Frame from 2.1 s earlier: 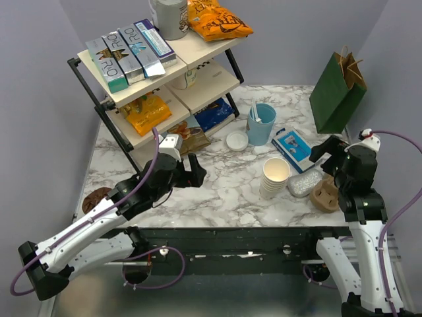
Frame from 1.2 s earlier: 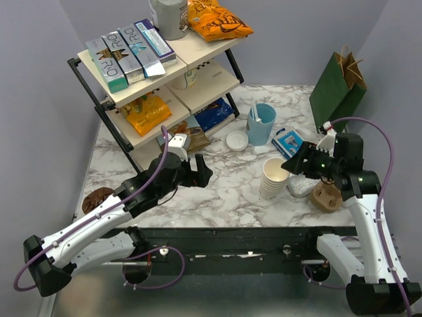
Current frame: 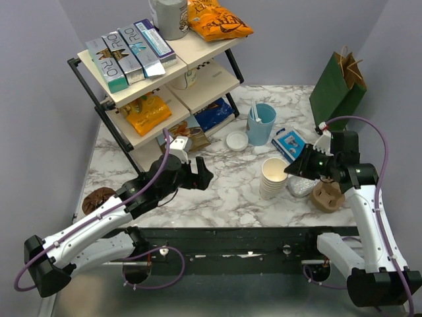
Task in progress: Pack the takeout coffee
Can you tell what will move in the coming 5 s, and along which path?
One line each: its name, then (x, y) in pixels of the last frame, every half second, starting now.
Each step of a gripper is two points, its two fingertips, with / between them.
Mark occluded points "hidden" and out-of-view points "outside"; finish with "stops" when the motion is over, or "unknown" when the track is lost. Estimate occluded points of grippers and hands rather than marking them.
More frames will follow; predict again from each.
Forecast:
robot's left gripper: (192, 170)/(212, 174) (191, 171)/(212, 175) (191, 171)/(212, 175) (191, 171)/(212, 175) (191, 171)/(212, 175) (192, 171)/(212, 175) (192, 172)/(212, 176) (193, 172)/(213, 176) (194, 173)/(214, 177) (199, 172)/(218, 177) (239, 169)/(255, 172)
robot's right gripper: (285, 170)/(288, 171) (289, 166)/(289, 166) (288, 166)/(291, 167) (289, 165)/(294, 167) (289, 164)/(295, 166) (285, 169)/(289, 171) (289, 170)/(291, 170) (290, 168)/(293, 169) (291, 169)/(291, 169) stops

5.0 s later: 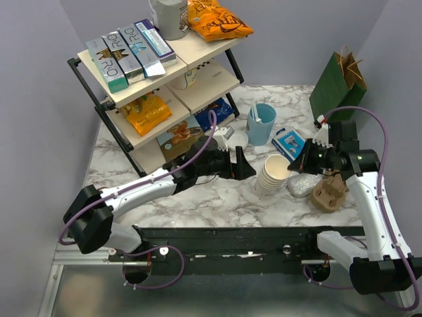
single white paper cup: (276, 170) (274, 170) (274, 170) (274, 170) (273, 167) (272, 162) (277, 151) (277, 136) (240, 164) (214, 189) (204, 197)
stack of white paper cups: (272, 176) (270, 176) (270, 176) (270, 176) (270, 171) (270, 164) (270, 161) stops
robot's left gripper: (239, 169)/(255, 172) (253, 170)/(269, 173) (249, 176)/(265, 178) (248, 172)/(265, 174) (246, 173)/(264, 174) (243, 176)/(262, 176) (243, 170)/(262, 171) (226, 161)/(245, 164) (179, 172)/(201, 169) (168, 181)/(189, 176) (168, 181)/(189, 176)
robot's right gripper: (289, 168)/(289, 168) (287, 168)/(287, 168) (288, 167)/(288, 167) (288, 167)/(288, 167) (286, 166)/(286, 166) (285, 163)/(285, 163) (291, 155)/(291, 155) (299, 132)/(299, 132) (241, 162)/(241, 162) (222, 187)/(222, 187) (214, 189)/(219, 188)

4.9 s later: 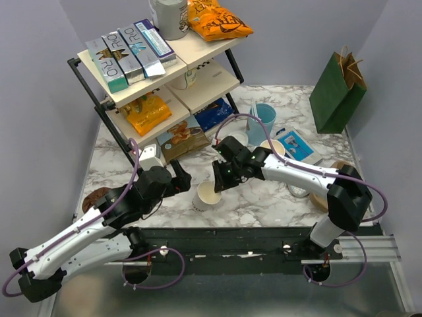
single white paper cup: (207, 196) (191, 199) stops
robot's left gripper: (168, 181)/(189, 176) (167, 179)/(188, 175) (165, 179)/(186, 175) (164, 179)/(186, 175) (165, 179)/(187, 175) (166, 179)/(188, 175) (166, 179)/(188, 175) (166, 179)/(188, 175) (171, 177)/(193, 174) (174, 176)/(196, 174) (175, 177)/(197, 174)
robot's right gripper: (215, 191)/(220, 190) (206, 184)/(216, 180) (219, 161)/(230, 146) (232, 154)/(233, 144) (235, 150)/(236, 142) (235, 149)/(235, 145) (236, 149)/(236, 148) (235, 149)/(235, 149) (232, 149)/(232, 149) (234, 151)/(234, 151) (233, 147)/(233, 147)

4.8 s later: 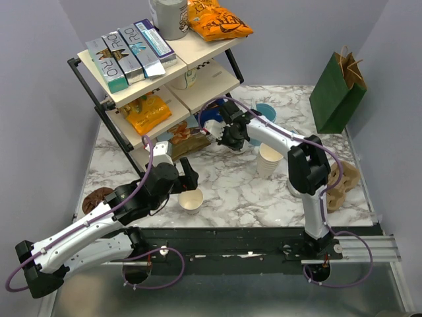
robot's right gripper: (234, 150)/(234, 150) (234, 150)/(234, 149) (234, 150)/(234, 150) (233, 148)/(233, 148) (237, 148)/(237, 146) (241, 136)/(246, 134) (245, 139)/(251, 139) (247, 140)/(252, 140) (245, 144)/(250, 145) stops

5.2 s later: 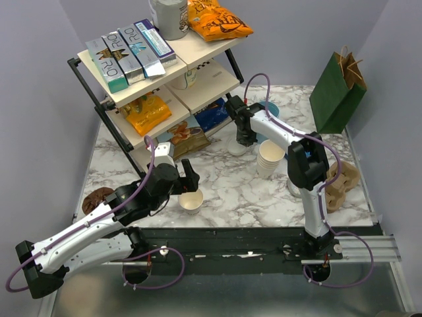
single white plastic lid: (237, 145) (238, 147) (239, 147) (239, 147) (239, 147) (239, 147) (239, 147) (239, 147) (239, 147) (241, 153) (239, 158)
stack of white plastic lids: (237, 147) (238, 148) (239, 148) (239, 148) (239, 148) (239, 148) (239, 148) (239, 148) (239, 148) (241, 155) (239, 160)
robot's left gripper: (176, 177)/(198, 176) (176, 177)/(198, 176) (178, 176)/(199, 175) (178, 176)/(200, 175) (178, 176)/(200, 175) (178, 176)/(200, 175) (178, 176)/(200, 175) (178, 176)/(200, 175) (178, 176)/(200, 175) (178, 176)/(200, 175) (185, 177)/(207, 177)
robot's right gripper: (248, 145)/(248, 145) (249, 144)/(249, 144) (250, 139)/(250, 139) (249, 140)/(251, 140) (249, 143)/(251, 143) (249, 142)/(252, 142) (249, 143)/(251, 143) (249, 143)/(251, 143) (250, 145)/(251, 145) (251, 147)/(251, 147) (247, 156)/(247, 156)

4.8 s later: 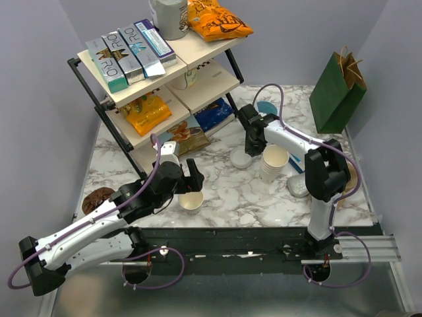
single white plastic lid: (241, 158) (237, 159) (234, 160) (234, 160) (234, 161) (234, 161) (232, 161) (231, 162) (230, 162) (230, 158) (230, 151)
stack of white plastic lids: (241, 159) (237, 160) (234, 161) (234, 162) (234, 162) (234, 162) (232, 162) stops
robot's left gripper: (181, 177)/(203, 176) (190, 173)/(212, 173) (203, 165)/(225, 166) (210, 158)/(231, 156) (213, 155)/(230, 153) (213, 157)/(226, 155) (215, 157)/(223, 156) (218, 159)/(220, 159) (219, 159)/(219, 159) (220, 156)/(220, 156) (220, 145)/(220, 145)
robot's right gripper: (253, 155)/(253, 155) (245, 154)/(245, 154) (242, 154)/(242, 154) (245, 156)/(245, 156) (245, 154)/(245, 154) (245, 154)/(245, 154) (243, 154)/(243, 154) (242, 154)/(242, 154) (242, 155)/(242, 155) (236, 150)/(246, 150) (248, 129)/(268, 125)

